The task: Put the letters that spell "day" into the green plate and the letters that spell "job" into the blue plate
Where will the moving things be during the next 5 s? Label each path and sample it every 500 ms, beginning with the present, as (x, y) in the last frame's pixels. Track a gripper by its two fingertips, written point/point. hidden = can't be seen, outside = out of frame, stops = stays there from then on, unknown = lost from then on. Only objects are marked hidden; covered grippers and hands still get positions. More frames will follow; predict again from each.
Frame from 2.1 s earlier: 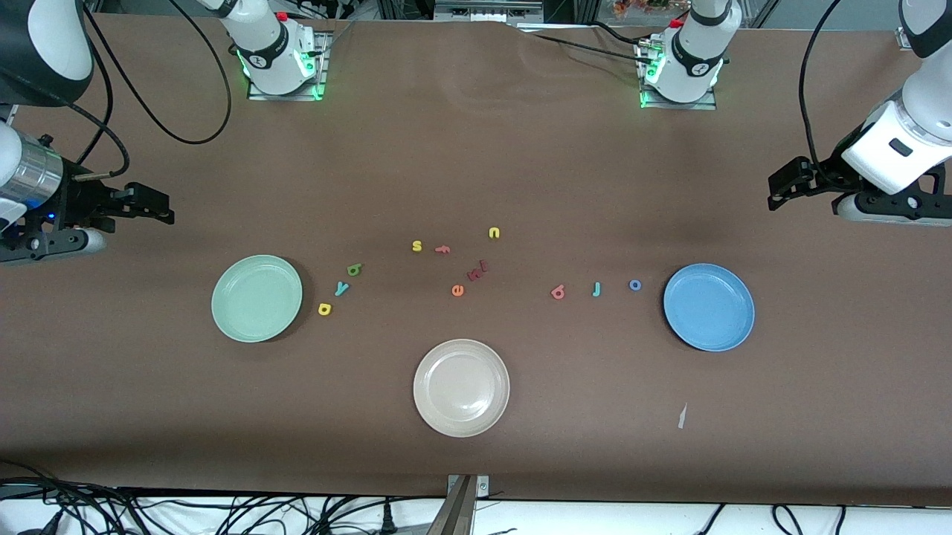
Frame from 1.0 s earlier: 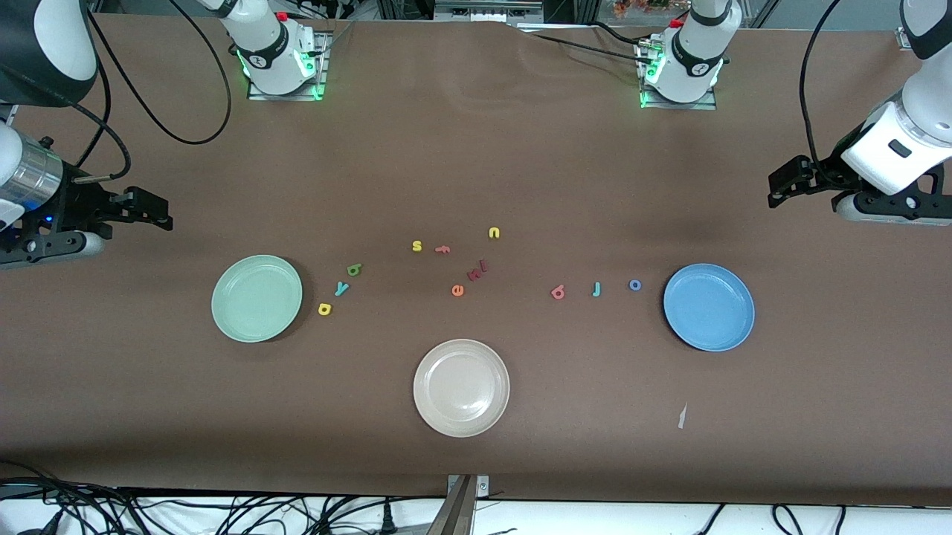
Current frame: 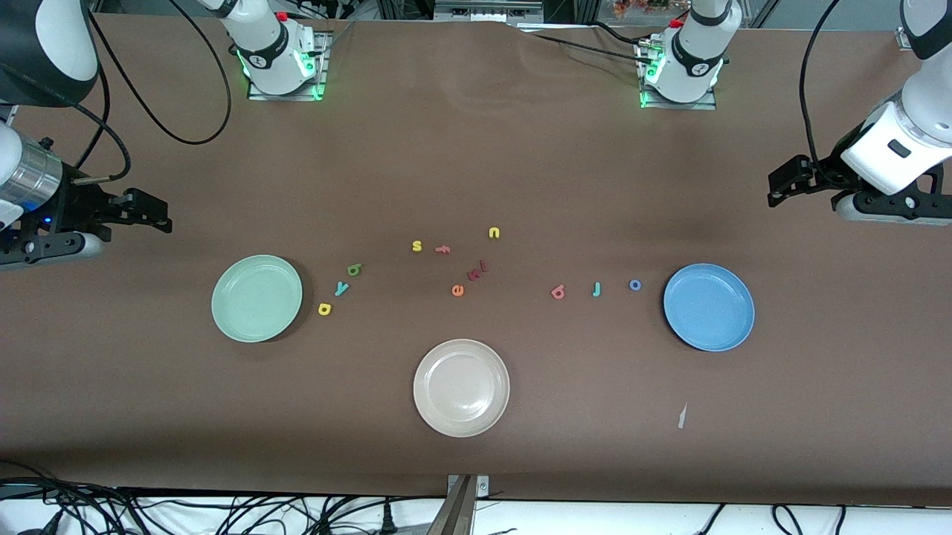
robot's left gripper: (771, 201)/(829, 204) (768, 202)/(825, 206) (765, 203)/(822, 207) (763, 199)/(820, 203) (764, 199)/(821, 203) (764, 199)/(821, 203) (763, 199)/(821, 203) (733, 201)/(786, 217) (680, 218)/(715, 251) (650, 254)/(668, 293) (637, 260)/(649, 297)
robot's right gripper: (113, 236)/(168, 228) (116, 237)/(171, 228) (122, 240)/(176, 232) (124, 240)/(178, 231) (125, 240)/(179, 231) (121, 239)/(176, 230) (122, 239)/(177, 230) (122, 240)/(176, 231) (141, 247)/(193, 239) (209, 286)/(256, 276) (262, 318)/(304, 307)

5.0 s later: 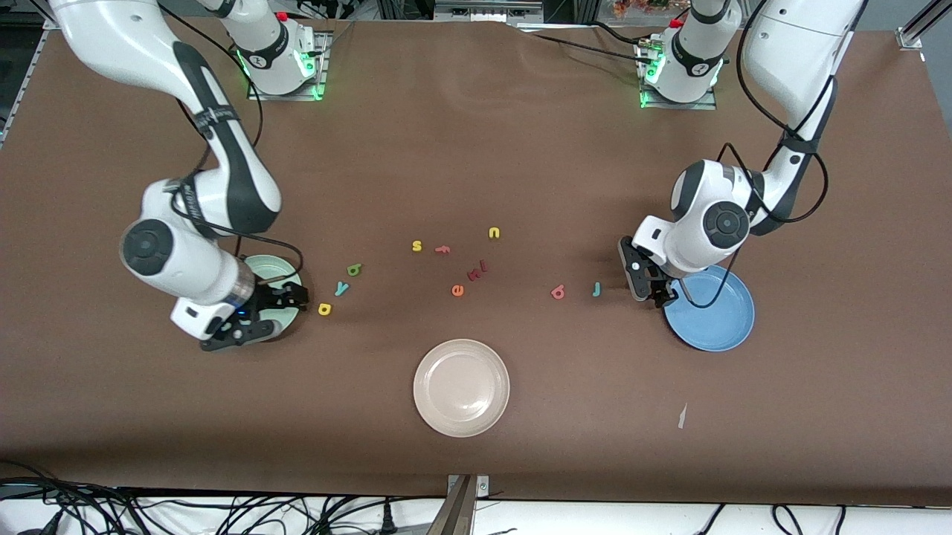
yellow letter d: (324, 309) hidden hidden hidden (324, 309) (324, 309) (324, 309) (324, 309) (321, 309) (317, 309) (291, 307)
robot's left gripper: (637, 260)/(649, 297) (628, 261)/(637, 297) (630, 264)/(636, 299) (629, 278)/(632, 294) (641, 288)/(642, 298) (699, 292)/(700, 304) (705, 283)/(706, 307) (653, 264)/(662, 305) (610, 267)/(637, 298) (589, 274)/(624, 294) (586, 279)/(609, 291)
robot's right gripper: (262, 318)/(304, 307) (298, 325)/(338, 312) (305, 327)/(342, 315) (311, 324)/(344, 314) (313, 318)/(345, 309) (315, 317)/(341, 310) (318, 314)/(338, 309) (316, 311)/(335, 306) (317, 309)/(331, 305) (316, 310)/(328, 306) (289, 306)/(302, 301)

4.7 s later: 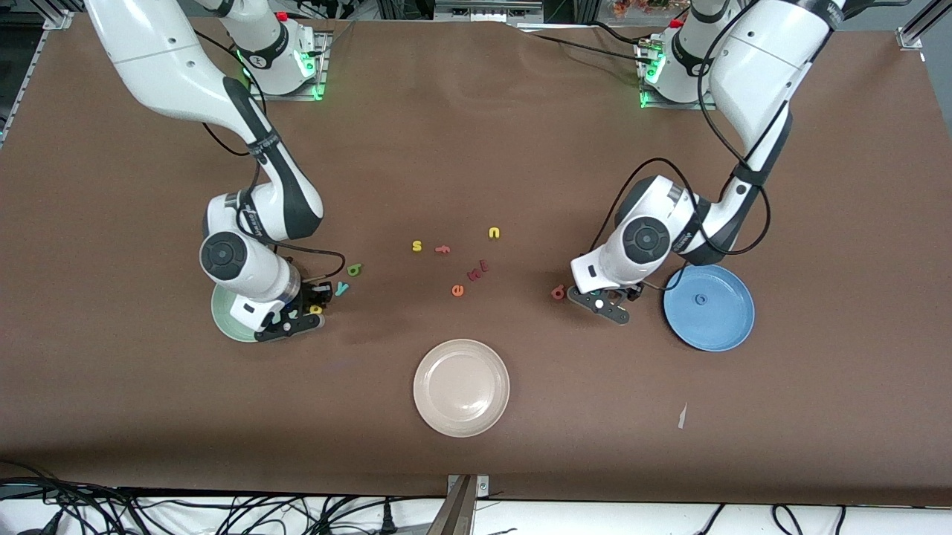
yellow letter d: (315, 309) (275, 306) hidden hidden (268, 320) stops
teal letter y: (341, 288) (341, 288) (341, 288) hidden hidden hidden (341, 288) hidden hidden (295, 294) (274, 296)
robot's left gripper: (583, 275)/(616, 292) (586, 281)/(606, 292) (597, 286)/(601, 288) (661, 289)/(665, 292) (691, 289)/(706, 302) (650, 279)/(684, 304) (574, 271)/(613, 282) (549, 281)/(586, 291) (544, 283)/(577, 294) (555, 293)/(566, 297) (577, 295)/(589, 300)
robot's right gripper: (310, 308)/(323, 304) (269, 307)/(283, 302) (259, 306)/(284, 298) (316, 297)/(340, 293) (323, 293)/(347, 293) (328, 288)/(350, 290) (331, 286)/(350, 288) (336, 287)/(346, 288) (333, 289)/(343, 289) (273, 293)/(284, 292) (268, 289)/(284, 288)

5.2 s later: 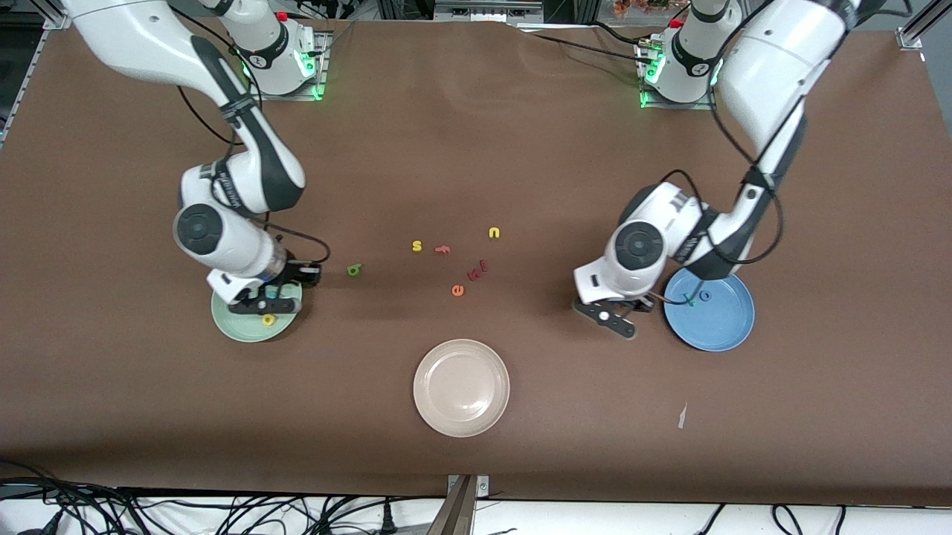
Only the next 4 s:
green letter a: (354, 269) hidden hidden hidden hidden hidden hidden hidden (236, 300)
robot's left gripper: (613, 296)/(624, 302) (699, 303)/(709, 312) (688, 292)/(713, 319) (691, 286)/(726, 316) (733, 249)/(781, 273) (760, 219)/(814, 239) (781, 225)/(839, 224) (784, 203)/(843, 203) (794, 202)/(853, 202)
robot's right gripper: (299, 282)/(315, 282) (329, 276)/(346, 276) (348, 274)/(367, 273) (344, 273)/(364, 271) (347, 272)/(365, 269) (349, 272)/(362, 270) (286, 287)/(301, 283) (232, 291)/(264, 283) (184, 276)/(232, 272)

